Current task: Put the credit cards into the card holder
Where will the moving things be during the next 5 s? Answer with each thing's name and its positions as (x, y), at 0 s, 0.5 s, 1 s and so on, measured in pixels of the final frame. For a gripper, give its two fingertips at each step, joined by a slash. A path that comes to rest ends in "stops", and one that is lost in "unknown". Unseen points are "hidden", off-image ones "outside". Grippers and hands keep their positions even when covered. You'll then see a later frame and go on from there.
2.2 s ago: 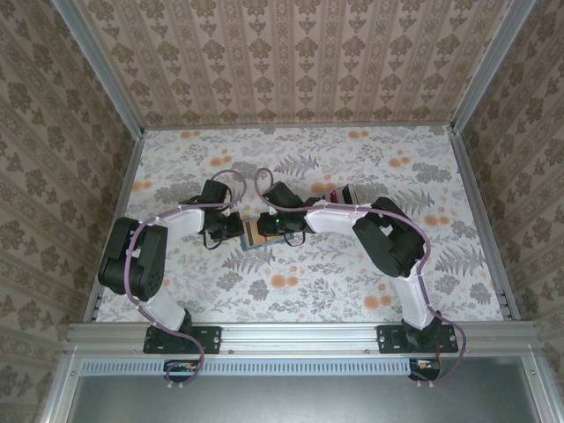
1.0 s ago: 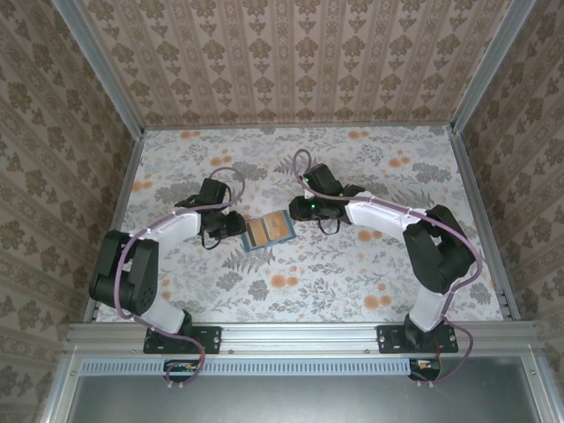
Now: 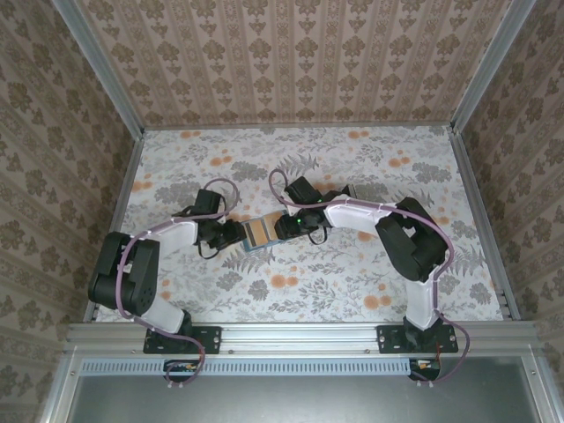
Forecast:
orange credit card: (256, 233) (256, 233) (257, 229) (260, 226) (263, 224) (267, 224) (271, 223) stops
robot's left gripper: (235, 241)/(243, 237) (237, 239)/(244, 236) (244, 231)/(251, 228) (248, 218)/(252, 216) (255, 213)/(256, 212) (257, 213)/(257, 213) (244, 222)/(246, 221) (230, 232)/(239, 227) (240, 196)/(252, 192) (294, 193)/(306, 191) (309, 203)/(319, 200)
robot's right gripper: (280, 233)/(291, 230) (279, 230)/(290, 227) (279, 230)/(290, 228) (279, 229)/(290, 228) (277, 228)/(288, 227) (278, 228)/(289, 227) (288, 207)/(301, 207) (298, 200)/(310, 200) (348, 179)/(361, 182) (351, 191)/(364, 195) (339, 195)/(352, 198)

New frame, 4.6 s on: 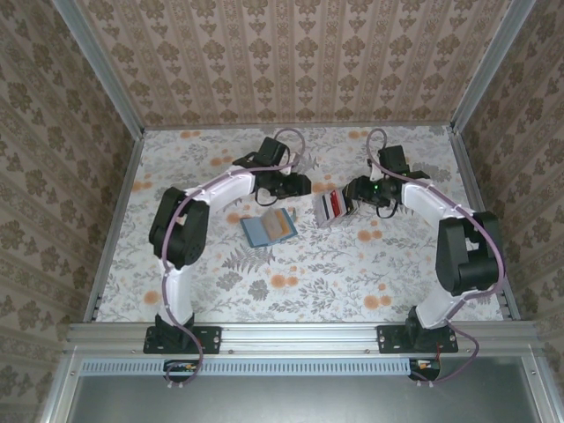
black credit card: (345, 197) (345, 197) (344, 196) (343, 195) (345, 193) (351, 190) (349, 183) (331, 189) (299, 209) (272, 226) (269, 226)
robot's left gripper: (297, 194)/(308, 192) (310, 203)/(320, 201) (312, 205)/(323, 203) (312, 205)/(323, 203) (312, 205)/(323, 203) (312, 205)/(323, 202) (303, 191)/(314, 189) (255, 204)/(266, 200) (239, 234)/(246, 232) (238, 240)/(241, 239) (238, 240)/(241, 239)
robot's right gripper: (350, 193)/(362, 197) (339, 194)/(351, 197) (334, 195)/(347, 198) (335, 195)/(346, 197) (341, 196)/(346, 197) (351, 192)/(352, 192) (355, 183)/(355, 183) (314, 188)/(314, 188) (276, 220)/(276, 220) stops

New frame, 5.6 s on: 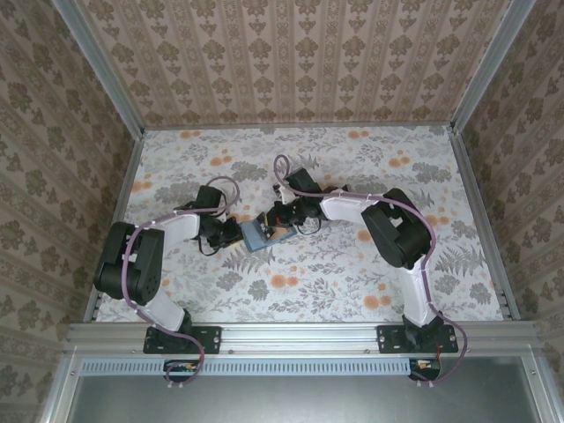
blue card holder: (268, 232) (269, 233) (270, 233) (275, 233) (282, 235) stops
black credit card: (266, 226) (266, 228) (268, 229) (272, 229) (271, 230) (274, 229) (277, 229) (279, 229) (279, 229) stops
orange credit card: (279, 228) (279, 229) (280, 229) (285, 229) (291, 231) stops
robot's right gripper: (267, 224)/(267, 224) (267, 228)/(267, 228) (267, 229)/(276, 228) (270, 229)/(280, 227) (268, 227)/(275, 226) (277, 229)/(282, 228) (281, 226)/(281, 226) (281, 229)/(281, 229) stops

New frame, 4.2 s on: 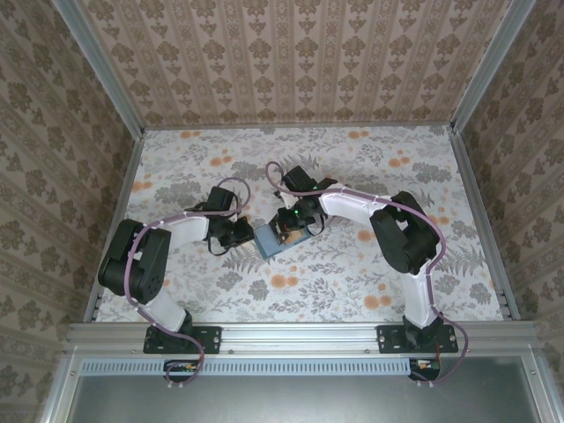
blue card holder: (282, 235) (282, 235) (282, 235) (282, 235) (283, 238) (285, 241) (288, 243) (290, 243) (292, 243) stops
black credit card: (279, 229) (277, 231) (275, 233) (273, 235) (273, 237) (276, 241) (278, 243) (280, 244) (282, 244) stops
orange credit card: (291, 231) (291, 231) (291, 231) (292, 232) (292, 234) (295, 237) (298, 239) (299, 239) (301, 240) stops
robot's left gripper: (249, 239)/(252, 238) (249, 239)/(252, 238) (249, 239)/(252, 238) (249, 239)/(252, 238) (249, 239)/(252, 238) (249, 239)/(252, 238) (249, 239)/(252, 238) (250, 239)/(252, 238) (255, 239)/(258, 238) (262, 241)/(265, 240) (262, 241)/(265, 240)
robot's right gripper: (282, 230)/(282, 230) (283, 232)/(283, 232) (277, 232)/(277, 232) (279, 236)/(279, 236) (278, 237)/(279, 237) (275, 242)/(281, 240) (279, 246)/(289, 242) (280, 241)/(290, 237) (290, 237)/(294, 236) (290, 246)/(292, 245) (299, 234)/(304, 233)

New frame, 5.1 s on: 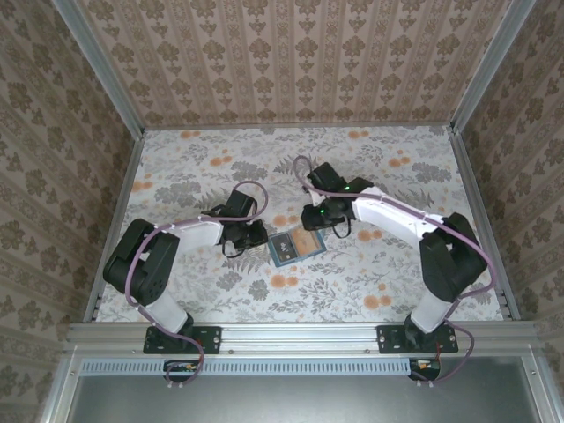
blue card holder: (296, 245) (296, 245) (296, 245) (290, 246) (286, 247) (285, 248) (284, 248) (283, 248) (284, 248) stops
robot's left gripper: (262, 241)/(265, 240) (262, 241)/(265, 240) (262, 241)/(265, 240) (262, 241)/(265, 240) (260, 241)/(262, 240) (236, 234)/(239, 233) (234, 228)/(238, 227) (239, 226)/(243, 225) (268, 236)/(272, 235) (272, 237)/(275, 236) (275, 235)/(275, 235)
robot's right gripper: (307, 225)/(314, 223) (320, 229)/(330, 227) (325, 230)/(326, 230) (304, 226)/(304, 225) (273, 243)/(275, 242) (262, 239)/(275, 236) (307, 218)/(312, 218) (282, 244)/(286, 243) (281, 245)/(285, 245) (285, 238)/(293, 238) (289, 243)/(302, 245)

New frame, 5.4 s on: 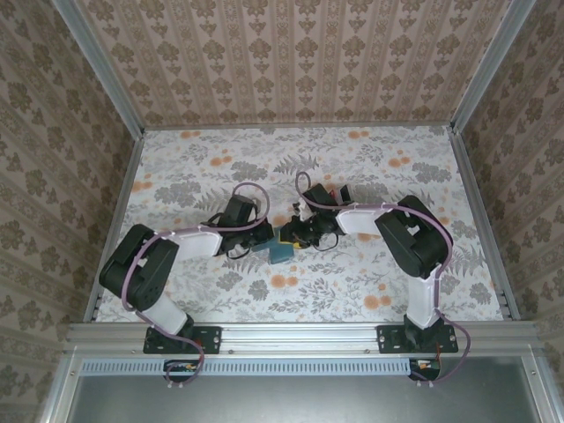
blue card holder: (280, 245) (284, 224) (279, 219) (279, 234) (280, 239) stops
robot's left gripper: (271, 235)/(271, 235) (227, 241)/(237, 236) (206, 245)/(216, 238) (211, 248)/(220, 242) (245, 236)/(253, 233) (258, 236)/(266, 234) stops
robot's right gripper: (280, 242)/(285, 245) (283, 222)/(286, 221) (288, 211)/(292, 209) (264, 241)/(277, 229) (293, 206)/(304, 204) (291, 219)/(297, 218) (295, 217)/(301, 216) (295, 220)/(300, 219) (296, 222)/(296, 222) (285, 235)/(285, 235) (283, 237)/(283, 237)

